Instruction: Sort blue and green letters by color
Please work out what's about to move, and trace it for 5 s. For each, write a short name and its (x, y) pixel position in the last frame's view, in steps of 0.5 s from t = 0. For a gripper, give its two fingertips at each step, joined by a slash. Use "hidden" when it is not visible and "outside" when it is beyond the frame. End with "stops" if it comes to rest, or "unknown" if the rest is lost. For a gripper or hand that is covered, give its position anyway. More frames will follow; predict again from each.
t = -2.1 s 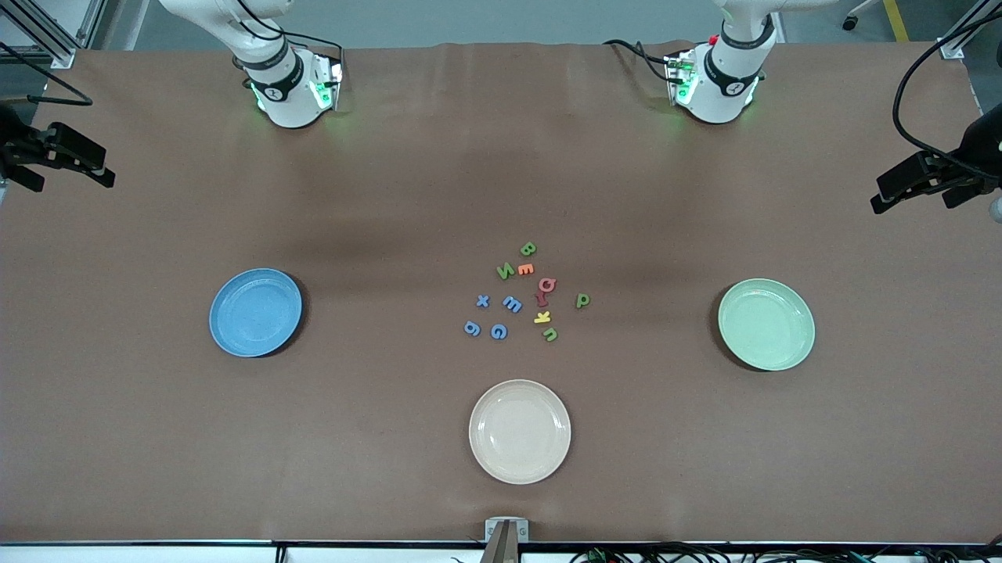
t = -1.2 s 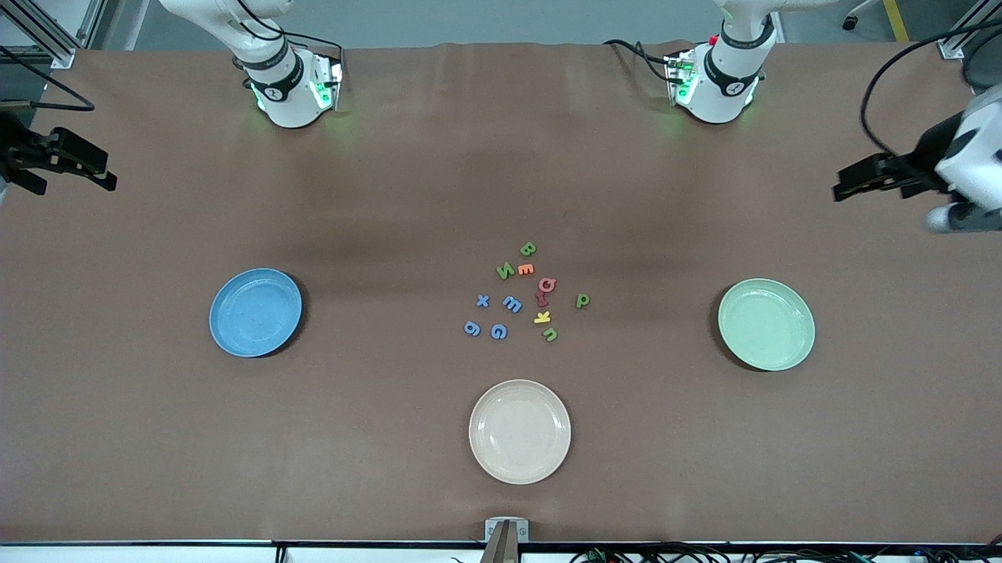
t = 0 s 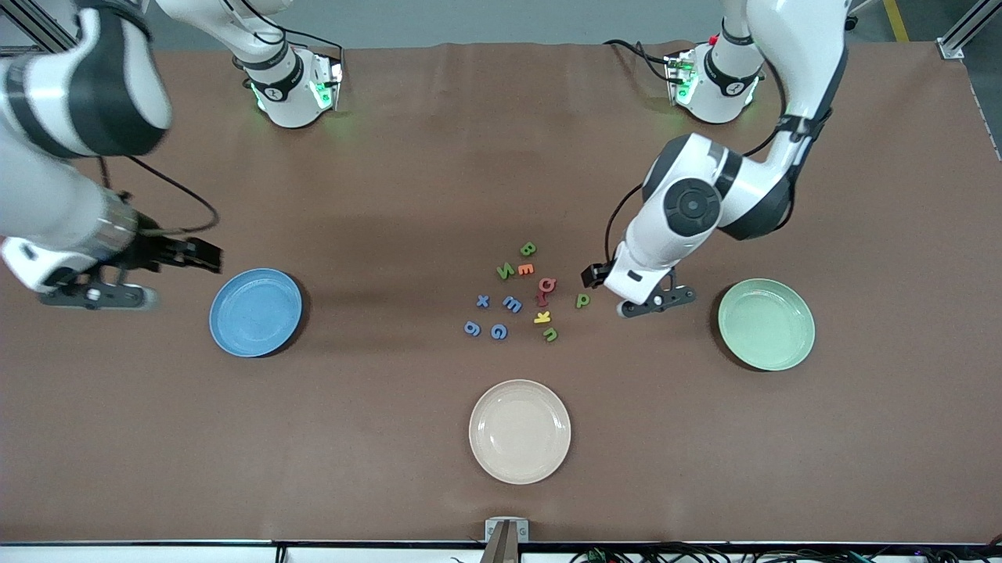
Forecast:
green letter P: (582, 300) hidden hidden hidden hidden hidden hidden hidden hidden hidden (750, 297)
robot's left gripper: (595, 284)/(638, 273) (579, 293)/(620, 283) (574, 305)/(613, 298) (570, 303)/(607, 298) (571, 301)/(600, 298) (573, 301)/(595, 298) (576, 302)/(589, 300) (587, 306)/(599, 305) (651, 314)/(663, 311) (724, 308)/(736, 306) (751, 301)/(763, 301)
robot's right gripper: (158, 266)/(215, 266) (299, 298)/(347, 307) (382, 316)/(425, 327) (417, 320)/(458, 333) (440, 324)/(474, 336) (450, 327)/(479, 338) (457, 322)/(485, 333) (459, 323)/(484, 332) (464, 326)/(478, 331) (421, 339)/(436, 344) (355, 342)/(372, 345)

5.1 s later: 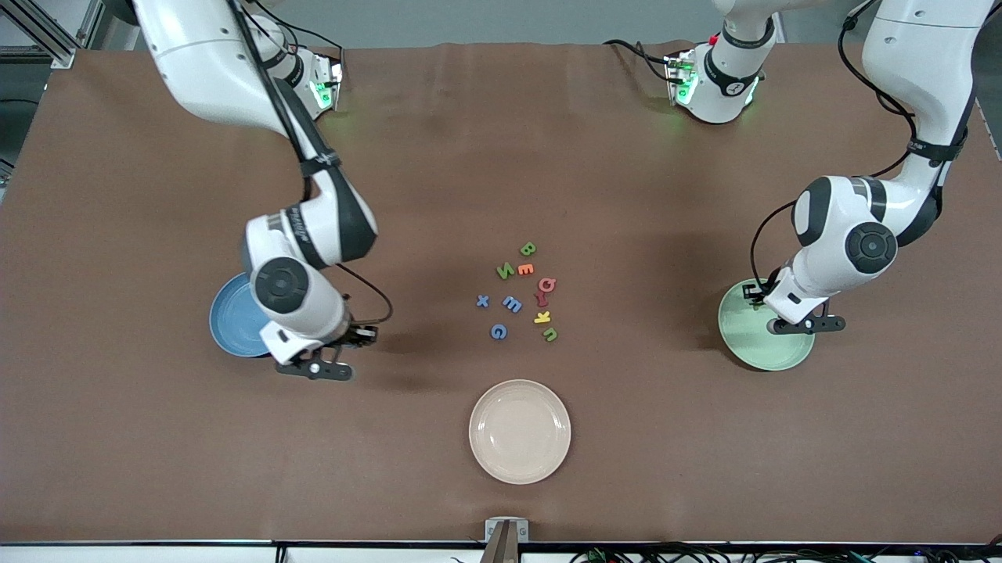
robot's left gripper: (753, 301)/(765, 301) (748, 303)/(763, 303) (739, 308)/(775, 307) (682, 318)/(723, 310) (618, 328)/(656, 313) (578, 341)/(614, 324) (558, 347)/(593, 330) (541, 347)/(577, 332) (539, 342)/(570, 330) (544, 342)/(562, 336) (547, 342)/(558, 338)
robot's right gripper: (339, 340)/(356, 341) (256, 321)/(272, 320) (232, 308)/(248, 306) (224, 309)/(261, 303) (271, 311)/(314, 310) (364, 313)/(407, 317) (423, 331)/(465, 337) (455, 337)/(496, 344) (463, 337)/(503, 345) stops

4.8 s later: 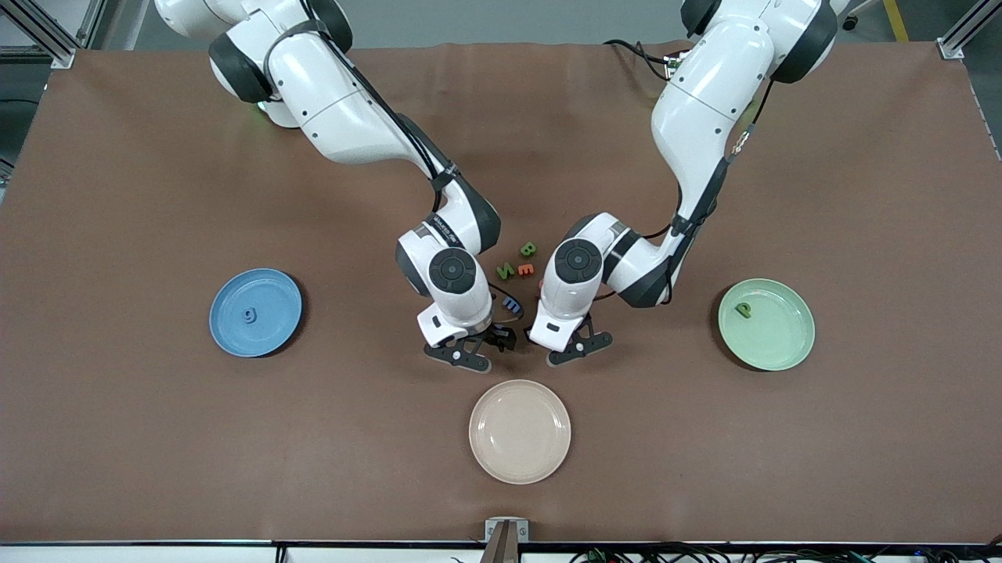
robot's left gripper: (545, 342)/(559, 337) (548, 342)/(558, 338) (581, 346)/(591, 342) (645, 324)/(656, 320) (713, 310)/(724, 307) (764, 306)/(775, 305) (771, 314)/(783, 313) (761, 316)/(792, 312) (718, 307)/(753, 303) (638, 289)/(674, 281) (570, 263)/(604, 253)
robot's right gripper: (462, 337)/(501, 347) (471, 333)/(509, 344) (478, 327)/(515, 337) (478, 327)/(513, 335) (485, 330)/(508, 334) (488, 330)/(503, 334) (431, 341)/(446, 344) (349, 326)/(366, 327) (271, 319)/(287, 316) (262, 310)/(277, 307) (264, 310)/(297, 302)

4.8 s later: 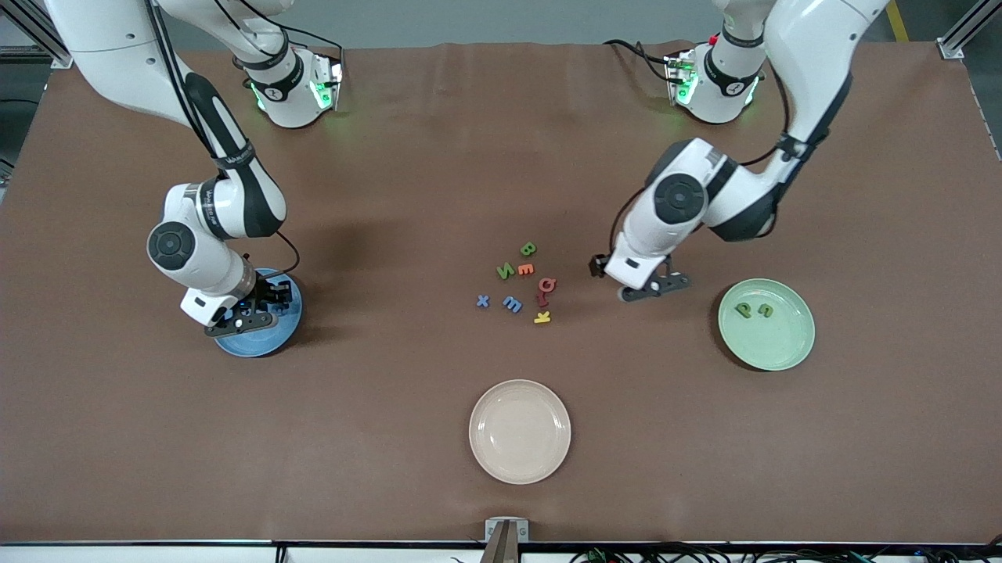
robot's left gripper: (600, 273)/(635, 264) (545, 251)/(578, 242) (519, 247)/(551, 237) (516, 246)/(545, 237) (520, 247)/(542, 239) (520, 248)/(540, 242) (522, 255)/(542, 248) (525, 256)/(539, 251) (526, 256)/(539, 251) (546, 270)/(560, 265) (609, 284)/(624, 279)
robot's right gripper: (265, 308)/(285, 304) (263, 311)/(305, 302) (346, 304)/(390, 304) (435, 301)/(475, 310) (455, 300)/(493, 310) (459, 296)/(496, 305) (461, 295)/(495, 303) (466, 295)/(494, 301) (473, 297)/(490, 301) (463, 307)/(473, 309) (384, 316)/(396, 318)

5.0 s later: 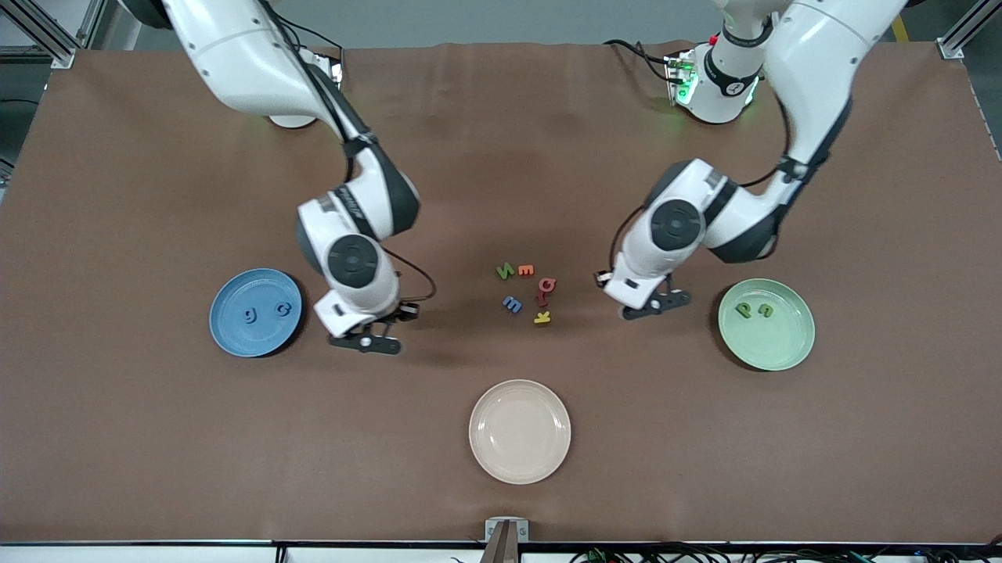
green letter B: hidden hidden (767, 291) (784, 307) (785, 322) stops
robot's left gripper: (615, 285)/(631, 281) (690, 292)/(705, 288) (762, 293)/(778, 291) (788, 313)/(804, 310) (786, 330)/(802, 328) (777, 331)/(803, 328) (714, 316)/(747, 312) (627, 290)/(668, 283) stops
robot's right gripper: (377, 315)/(388, 317) (288, 294)/(299, 293) (247, 280)/(258, 278) (234, 279)/(262, 273) (255, 287)/(296, 279) (356, 280)/(398, 281) (455, 281)/(493, 293) (485, 293)/(521, 309) (490, 299)/(520, 312) (496, 294)/(522, 306) (501, 296)/(523, 306)

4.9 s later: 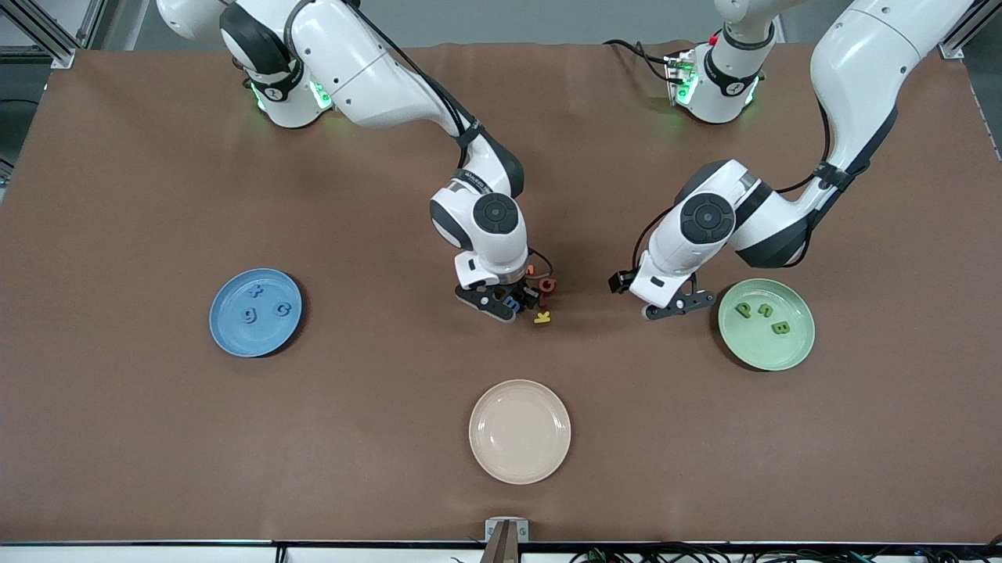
blue letter E: (512, 303) (512, 303) (512, 303) hidden hidden hidden (265, 277) (269, 289) stops
robot's left gripper: (622, 290)/(662, 279) (620, 290)/(660, 279) (617, 290)/(657, 280) (608, 288)/(646, 274) (562, 284)/(596, 263) (519, 295)/(549, 270) (493, 294)/(522, 269) (486, 286)/(515, 262) (490, 281)/(514, 262) (494, 277)/(507, 266) (495, 277)/(505, 268)
robot's right gripper: (500, 295)/(522, 306) (505, 297)/(520, 305) (500, 299)/(515, 307) (439, 317)/(456, 324) (332, 311)/(351, 313) (256, 285)/(275, 283) (253, 272)/(270, 269) (240, 273)/(274, 267) (232, 274)/(272, 267) (161, 259)/(211, 250) (88, 242)/(150, 235)

